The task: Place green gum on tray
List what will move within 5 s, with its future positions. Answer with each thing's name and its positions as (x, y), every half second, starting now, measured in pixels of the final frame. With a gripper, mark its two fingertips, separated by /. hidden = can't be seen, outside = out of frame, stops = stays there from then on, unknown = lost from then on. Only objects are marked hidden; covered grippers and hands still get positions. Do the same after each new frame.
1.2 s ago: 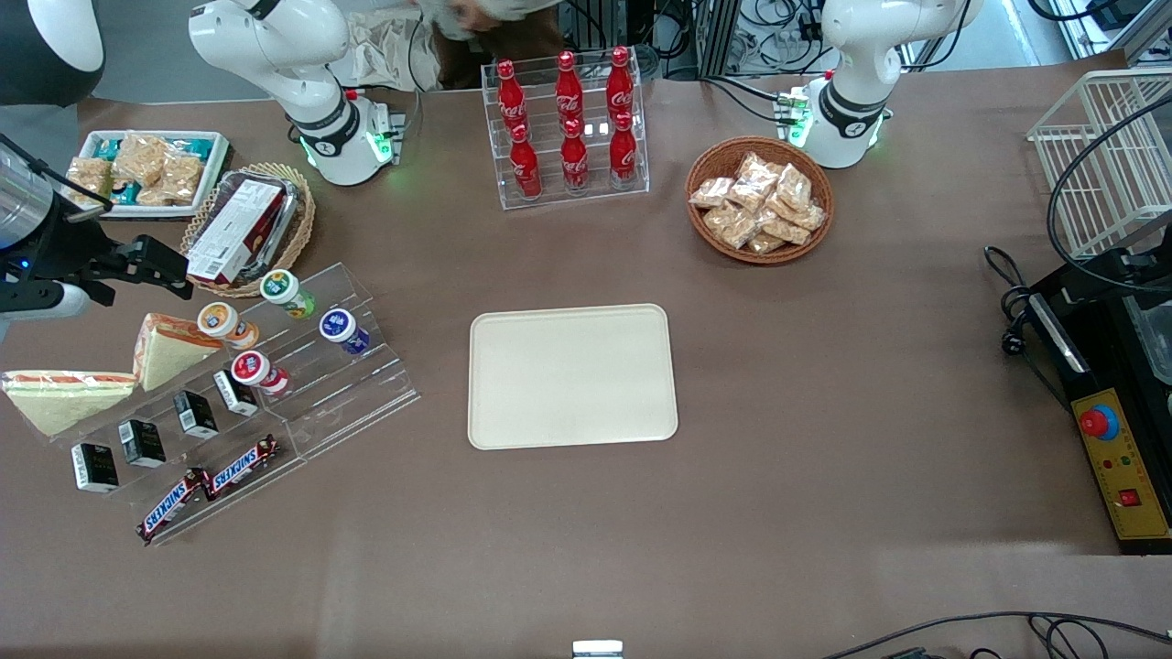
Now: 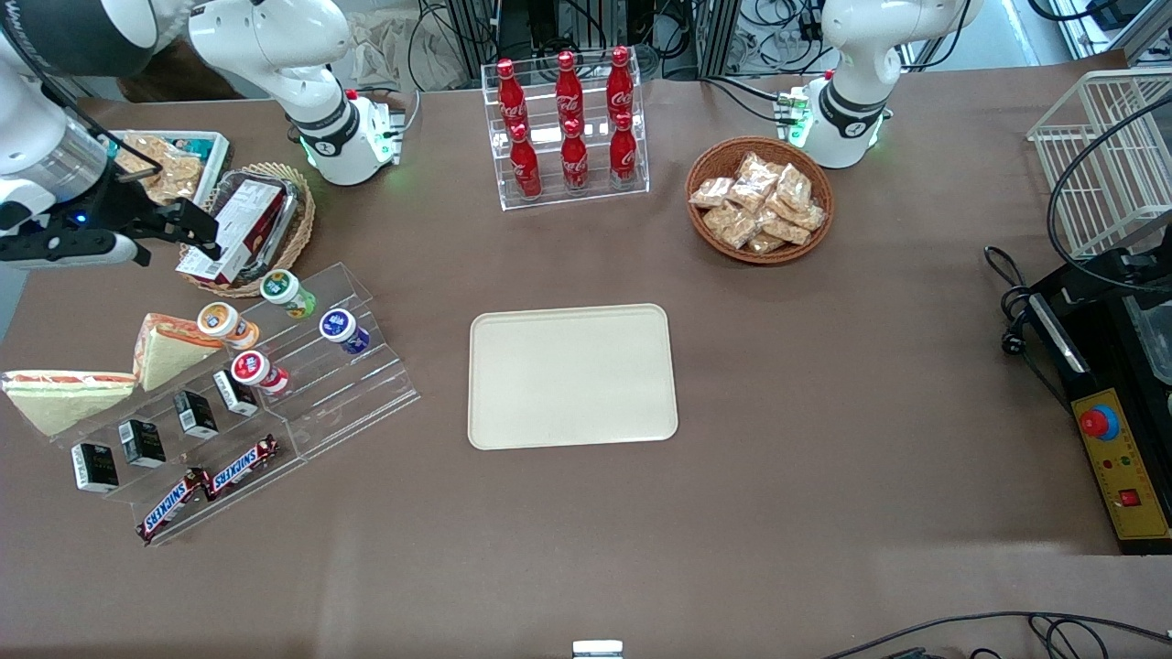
green gum bottle: (287, 293) (287, 293) (287, 293) (287, 294) (287, 295) (286, 294) (270, 282) (251, 254) (328, 274) (405, 294) (474, 315)
gripper: (154, 261)/(218, 255) (198, 283)/(256, 278) (231, 289)/(284, 285) (247, 286)/(298, 284) (253, 288)/(304, 286) (267, 290)/(298, 289) (253, 280)/(286, 279) (206, 232)/(244, 229) (311, 222)/(349, 225) (393, 259)/(427, 268) (460, 303)/(489, 314)

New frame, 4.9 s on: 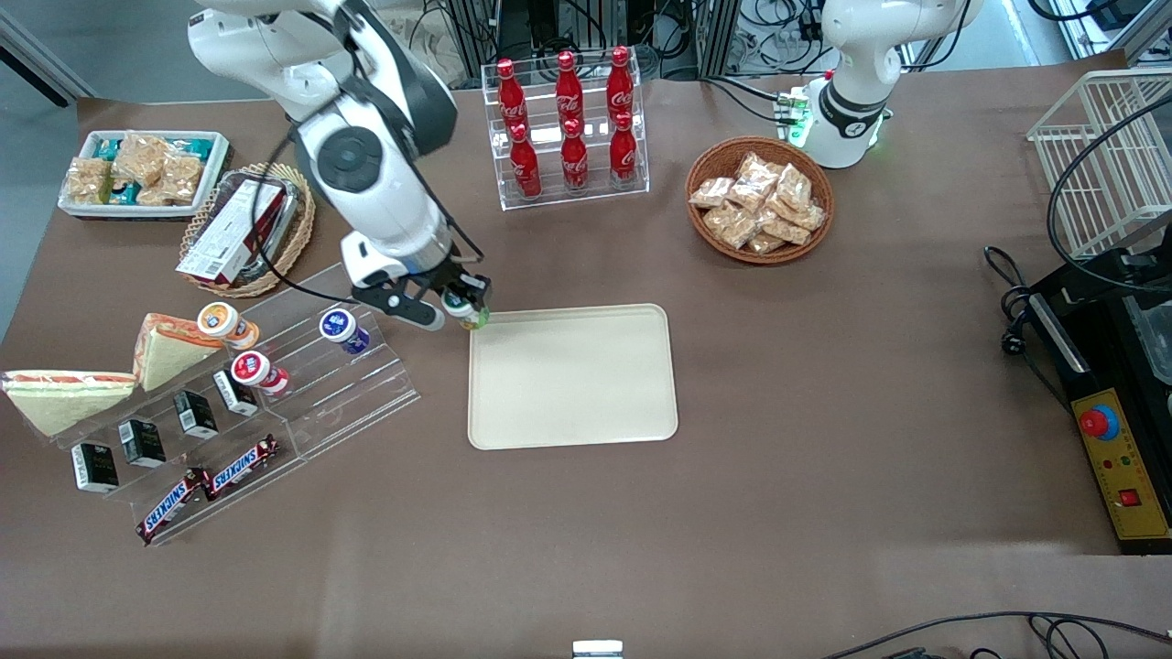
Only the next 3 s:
green gum bottle: (465, 309) (494, 329) stops
gripper: (451, 296)/(481, 307) (482, 319)/(509, 330) (486, 323)/(512, 333) (481, 325)/(515, 339) (476, 326)/(517, 344) (451, 299)/(498, 321) (391, 243)/(453, 259)

